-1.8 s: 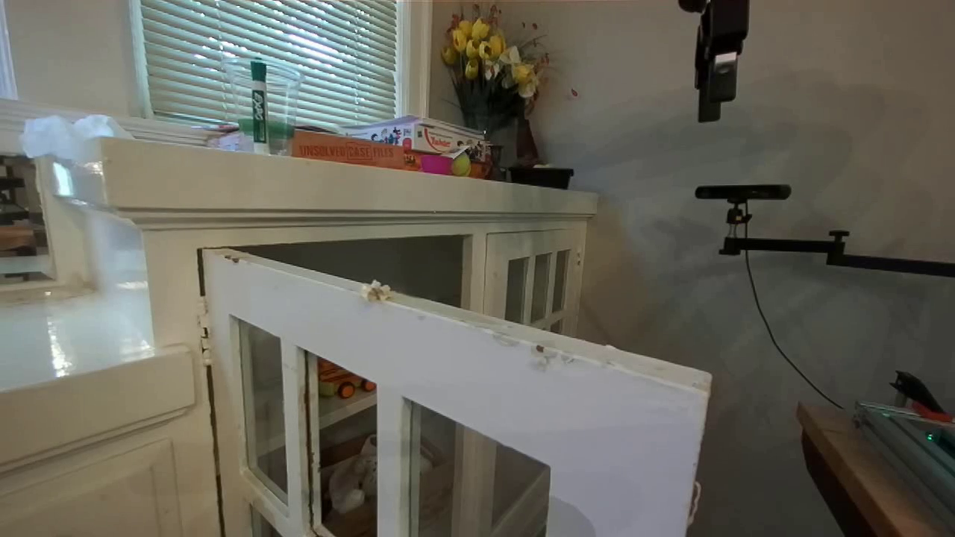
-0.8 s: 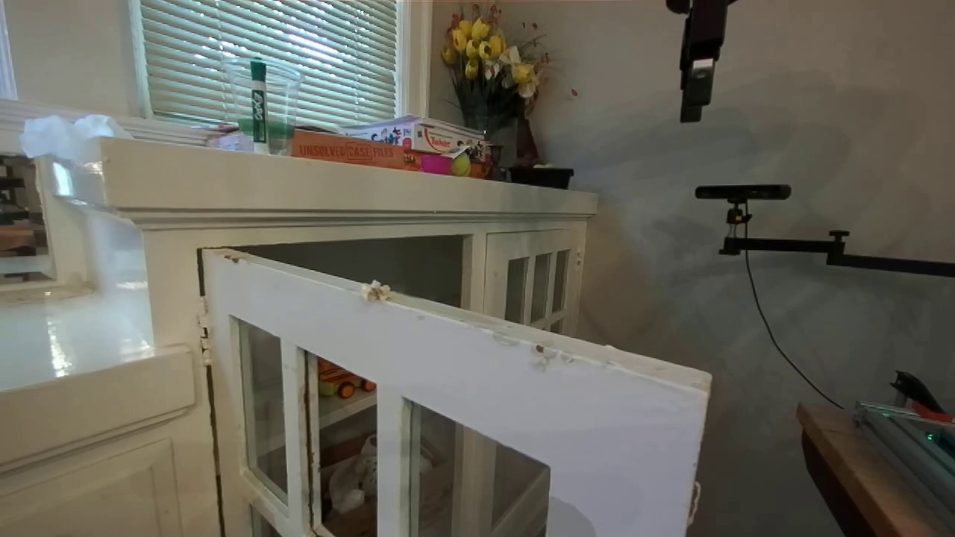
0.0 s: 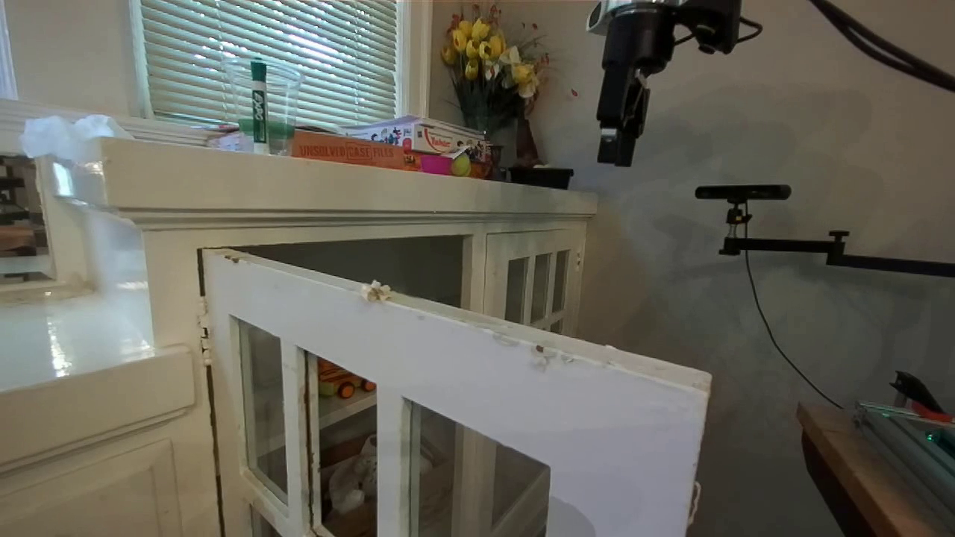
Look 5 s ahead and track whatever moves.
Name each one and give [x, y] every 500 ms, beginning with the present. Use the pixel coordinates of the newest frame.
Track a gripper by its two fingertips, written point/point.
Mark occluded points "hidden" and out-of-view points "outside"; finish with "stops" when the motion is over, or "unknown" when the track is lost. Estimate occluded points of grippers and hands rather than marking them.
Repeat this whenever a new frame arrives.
black robot gripper: [607, 163]/[622, 166] [596, 214]/[617, 207] [591, 229]/[614, 220] [590, 225]/[612, 218] [587, 233]/[609, 225] [582, 249]/[604, 239] [573, 271]/[594, 258] [557, 300]/[577, 284] [542, 328]/[560, 310] [543, 331]/[561, 313] [540, 351]/[559, 332]

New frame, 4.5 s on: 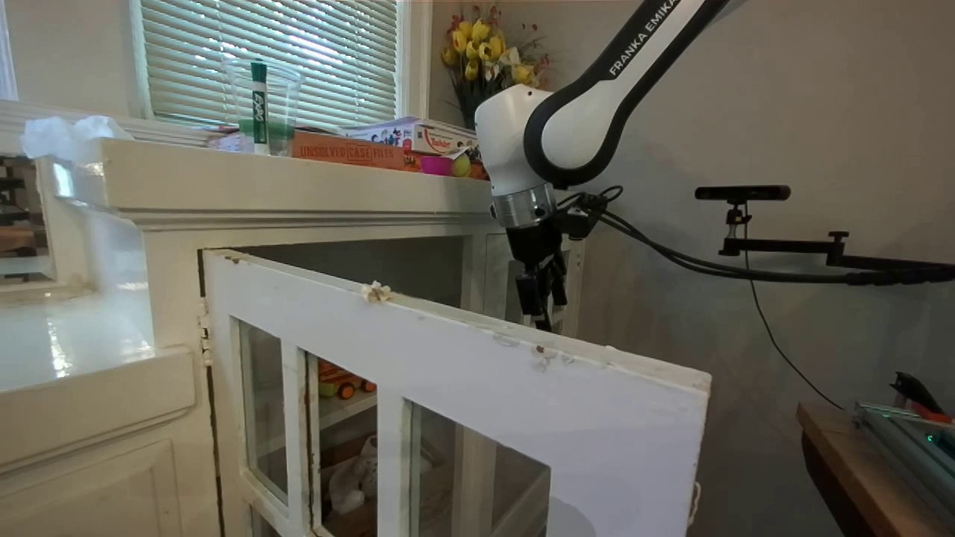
black robot gripper: [543, 330]/[561, 312] [540, 350]/[559, 331] [535, 381]/[556, 360] [527, 419]/[547, 395] [512, 440]/[532, 415] [493, 449]/[515, 423] [475, 457]/[498, 432] [444, 461]/[470, 437] [431, 460]/[458, 437] [419, 459]/[447, 438] [402, 465]/[430, 445]

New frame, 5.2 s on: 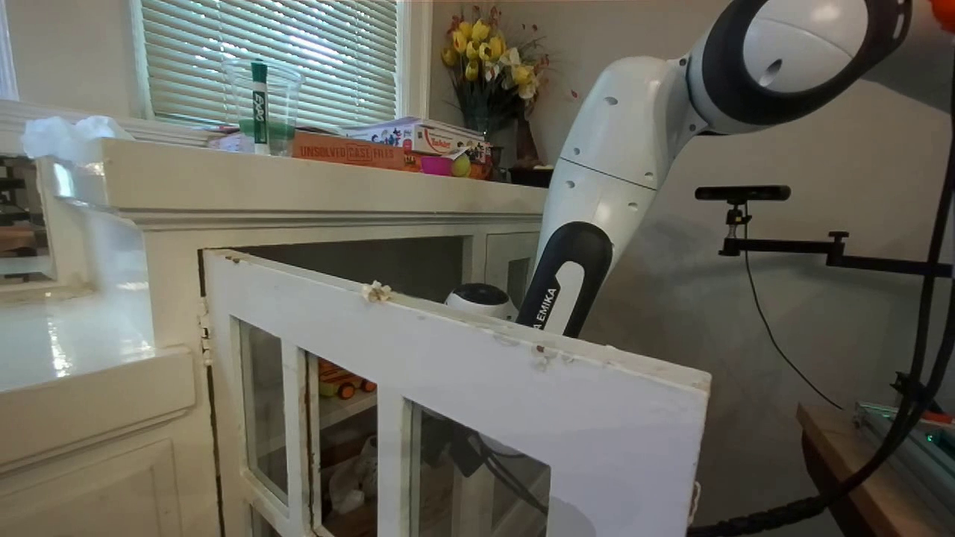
black robot gripper: [394, 468]/[422, 449] [391, 463]/[420, 445] [390, 460]/[418, 442] [388, 457]/[416, 440] [382, 460]/[408, 442] [370, 473]/[397, 454] [363, 485]/[390, 464] stops

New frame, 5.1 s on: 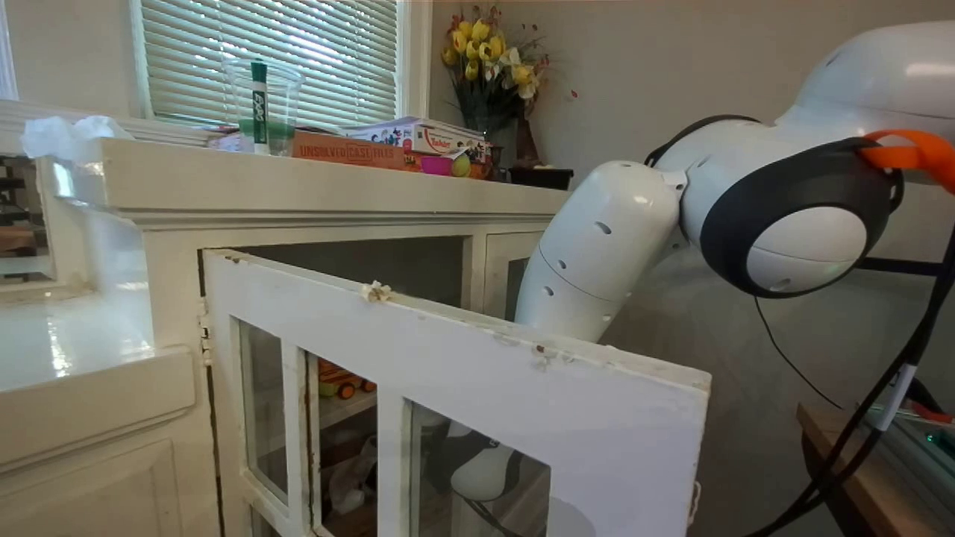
black robot gripper: [363, 491]/[389, 468] [372, 485]/[399, 463] [376, 477]/[403, 456] [372, 472]/[399, 451] [372, 471]/[398, 450] [369, 471]/[394, 450] [358, 474]/[382, 453] [361, 483]/[385, 462] [373, 478]/[398, 457] stops

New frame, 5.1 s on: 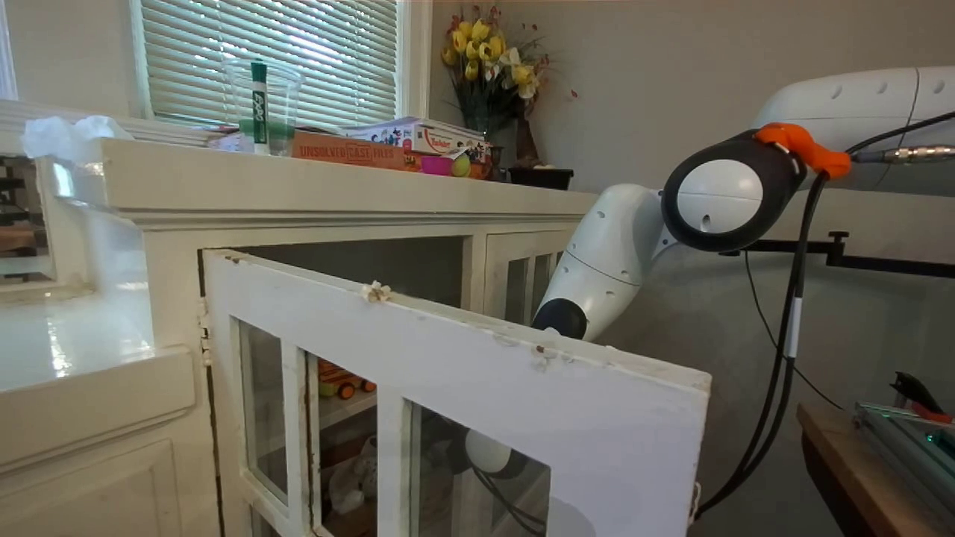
black robot gripper: [376, 471]/[401, 450] [375, 470]/[400, 449] [375, 470]/[400, 449] [373, 473]/[398, 452] [368, 479]/[394, 458] [365, 483]/[390, 462] [354, 492]/[379, 470] [354, 497]/[379, 474] stops

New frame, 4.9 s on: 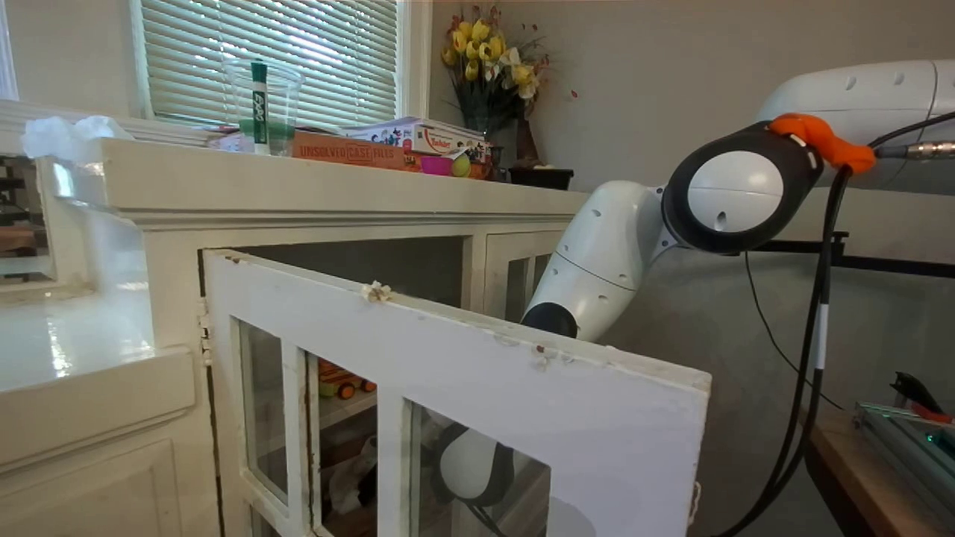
black robot gripper: [360, 497]/[385, 474] [363, 496]/[388, 474] [370, 485]/[394, 463] [368, 477]/[392, 455] [367, 475]/[391, 453] [372, 473]/[396, 451] [380, 468]/[403, 447] [387, 463]/[411, 442] [386, 461]/[410, 440] [380, 458]/[404, 437] [378, 458]/[401, 437]

